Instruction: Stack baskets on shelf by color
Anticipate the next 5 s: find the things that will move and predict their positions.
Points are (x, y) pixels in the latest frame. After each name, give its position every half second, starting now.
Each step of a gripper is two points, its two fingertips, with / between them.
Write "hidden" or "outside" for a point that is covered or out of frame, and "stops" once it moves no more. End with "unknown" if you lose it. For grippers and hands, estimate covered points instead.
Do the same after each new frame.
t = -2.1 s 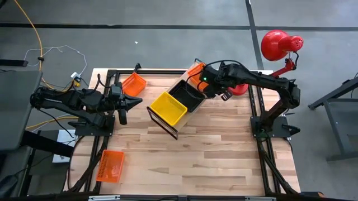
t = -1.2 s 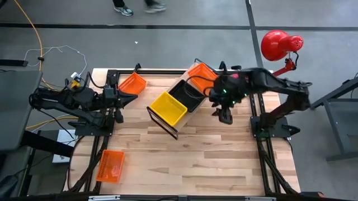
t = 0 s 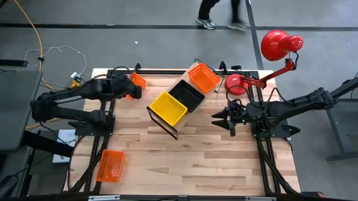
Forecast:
orange plastic basket: (133, 85) (133, 85) (133, 85) (136, 80) (149, 47) (193, 57) (205, 73) (205, 78) (205, 80) (205, 82) (205, 83)
robot's left gripper: (128, 86)/(135, 88) (119, 98)/(126, 94) (123, 98)/(127, 94) (127, 88)/(127, 88) (135, 48)/(135, 48) (182, 50)/(182, 50) (196, 64)/(196, 64) (194, 69)/(194, 69) (195, 71)/(196, 72) (191, 61)/(195, 67) (185, 60)/(185, 60)
robot's right gripper: (212, 122)/(212, 117) (211, 119)/(212, 115) (211, 119)/(212, 114) (211, 119)/(212, 114) (211, 116)/(211, 112) (212, 116)/(211, 111) (212, 114)/(211, 109) (212, 113)/(211, 108) (212, 112)/(211, 107) (212, 104)/(212, 99) (201, 80)/(204, 77)

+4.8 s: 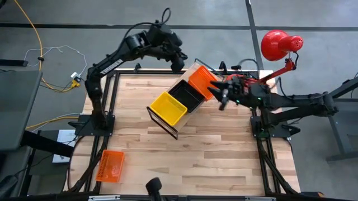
robot's left gripper: (186, 57)/(187, 59) (165, 67)/(165, 67) (141, 73)/(141, 73) (141, 73)/(141, 73) (140, 71)/(140, 71) (140, 70)/(140, 70) (141, 72)/(141, 72) (143, 81)/(143, 81) (148, 88)/(148, 89) (154, 126)/(153, 134) (118, 143)/(116, 150)
robot's right gripper: (208, 87)/(210, 83) (195, 71)/(195, 71) (190, 73)/(190, 73) (196, 76)/(196, 76) (213, 107)/(213, 107) (208, 101)/(208, 101) (211, 98)/(211, 98) (214, 109)/(214, 109) (221, 118)/(221, 118) (234, 119)/(234, 119) (234, 116)/(234, 116)

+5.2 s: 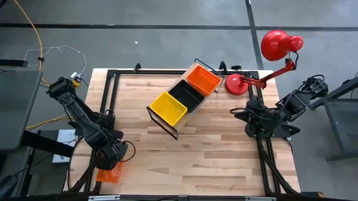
orange plastic basket: (110, 166) (110, 166) (117, 167) (165, 114) (186, 96) (201, 84) (206, 81) stops
robot's left gripper: (116, 151)/(114, 159) (118, 149)/(115, 156) (118, 155)/(118, 155) (157, 105)/(157, 105) (195, 73)/(195, 73) (195, 69)/(195, 69) (194, 73)/(194, 73) (194, 74)/(196, 77) (190, 65)/(194, 70) (206, 71)/(206, 71) (203, 76)/(203, 76)
robot's right gripper: (235, 116)/(235, 116) (235, 116)/(235, 116) (235, 115)/(235, 115) (235, 114)/(235, 114) (234, 112)/(234, 112) (234, 112)/(234, 112) (234, 112)/(234, 112) (234, 111)/(234, 111) (233, 108)/(233, 108) stops

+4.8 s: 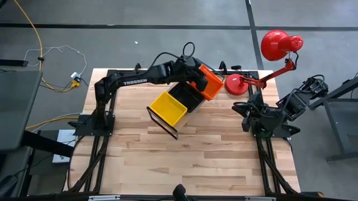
robot's left gripper: (205, 75)/(205, 75) (205, 68)/(205, 68) (193, 77)/(193, 77) (160, 93)/(160, 93) (143, 97)/(143, 97) (134, 97)/(134, 97) (137, 108)/(137, 108) (133, 108)/(133, 108) (134, 110)/(134, 110) (141, 114)/(141, 114) (141, 114)/(141, 114)
robot's right gripper: (232, 108)/(232, 108) (232, 106)/(232, 106) (227, 108)/(227, 108) (216, 102)/(216, 102) (213, 94)/(213, 94) (212, 98)/(212, 98) (215, 104)/(215, 104) (214, 109)/(214, 109) (214, 106)/(214, 106) (219, 110)/(219, 110) (228, 115)/(228, 115)

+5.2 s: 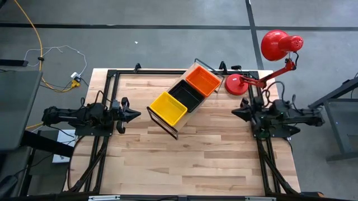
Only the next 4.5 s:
robot's left gripper: (141, 114)/(141, 114) (141, 116)/(141, 116) (141, 118)/(141, 118) (140, 121)/(140, 121) stops
robot's right gripper: (232, 112)/(232, 112) (226, 111)/(226, 111) (223, 115)/(223, 115) stops

